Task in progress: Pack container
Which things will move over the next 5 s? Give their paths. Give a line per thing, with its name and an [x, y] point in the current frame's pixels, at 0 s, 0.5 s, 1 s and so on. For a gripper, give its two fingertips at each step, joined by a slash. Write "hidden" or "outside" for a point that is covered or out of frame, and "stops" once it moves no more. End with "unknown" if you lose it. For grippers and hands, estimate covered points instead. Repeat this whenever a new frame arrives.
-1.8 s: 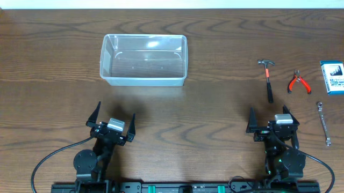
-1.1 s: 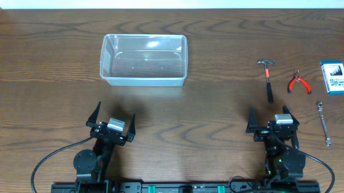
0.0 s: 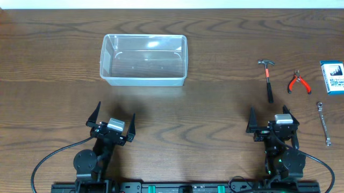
left gripper: [100, 101]/[134, 113] [100, 101]/[134, 113] [100, 101]/[134, 113] [100, 101]/[134, 113] [100, 101]/[134, 113] [100, 101]/[134, 113] [100, 101]/[134, 113] [100, 101]/[134, 113] [100, 101]/[134, 113] [100, 101]/[134, 113] [89, 98]/[126, 107]
right gripper: [252, 107]/[284, 105] [252, 107]/[284, 105] [252, 107]/[284, 105] [252, 107]/[284, 105] [253, 105]/[282, 107] [251, 106]/[276, 108] [242, 112]/[266, 107] [236, 115]/[264, 103] [236, 103]/[255, 107] [226, 95]/[245, 103] [211, 89]/[230, 95]

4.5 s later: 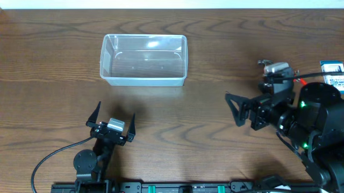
left gripper: [100, 101]/[134, 113] [89, 98]/[126, 107] [78, 95]/[118, 101] [70, 86]/[109, 90] [74, 56]/[96, 60] [76, 42]/[91, 50] [77, 38]/[90, 54] [106, 42]/[114, 57] [108, 44]/[115, 60] stops
right gripper: [226, 95]/[245, 103] [211, 89]/[230, 95] [195, 83]/[214, 87] [181, 76]/[201, 78] [173, 66]/[193, 68] [169, 57]/[190, 59] [167, 49]/[189, 51] [176, 49]/[197, 51] [174, 55]/[196, 56] [176, 58]/[197, 59] [178, 61]/[198, 61]

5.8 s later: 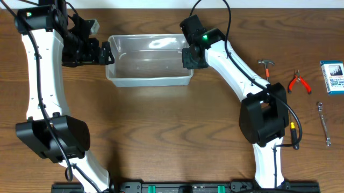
clear plastic container: [149, 60] [155, 63] [174, 70] [190, 75] [199, 82] [204, 88] [207, 90] [209, 92] stops
right gripper: [187, 61]/[192, 61] [190, 62]/[193, 61] [209, 61]/[213, 61] [227, 63]/[231, 62] [239, 72]/[242, 71] [246, 80]/[249, 79] [249, 85]/[252, 85] [251, 88]/[254, 88] [251, 91]/[254, 91] [251, 93]/[254, 93] [250, 94]/[254, 94]

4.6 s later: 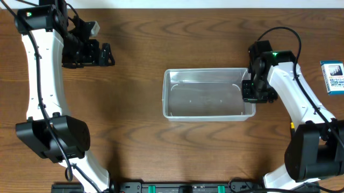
right gripper: [250, 93]/[254, 93] [250, 94]/[254, 94] [250, 95]/[254, 95] [246, 94]/[257, 94] [243, 90]/[260, 91] [248, 71]/[269, 70] [268, 58]/[288, 57] [276, 55]/[295, 54] [273, 58]/[292, 57] [268, 60]/[288, 59] [262, 63]/[280, 62]

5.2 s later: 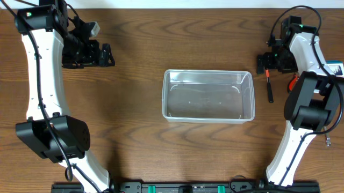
small hammer with orange and black handle: [268, 80] [268, 80] [268, 80] [268, 80] [268, 80] [268, 80] [268, 80] [268, 80] [268, 80] [268, 79] [279, 62]
right gripper: [258, 66]/[276, 65] [257, 67]/[275, 66] [257, 66]/[275, 65] [257, 66]/[275, 65] [257, 66]/[274, 65] [257, 67]/[274, 66] [257, 67]/[274, 66] [259, 67]/[272, 66] [261, 66]/[271, 66] [265, 65]/[269, 64] [275, 47]/[279, 47]

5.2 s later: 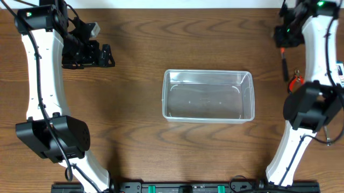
small hammer with orange and black handle: [283, 56] [260, 64] [237, 71] [221, 79] [216, 87] [213, 94] [213, 101] [216, 107] stops
right gripper: [279, 40]/[283, 40] [254, 54]/[257, 52] [229, 68]/[231, 65] [212, 80]/[213, 75] [208, 87]/[209, 83] [206, 95]/[207, 91] [206, 100]/[207, 95] [203, 101]/[206, 91] [204, 92]/[210, 76] [236, 68]/[247, 59] [281, 56]/[299, 60]

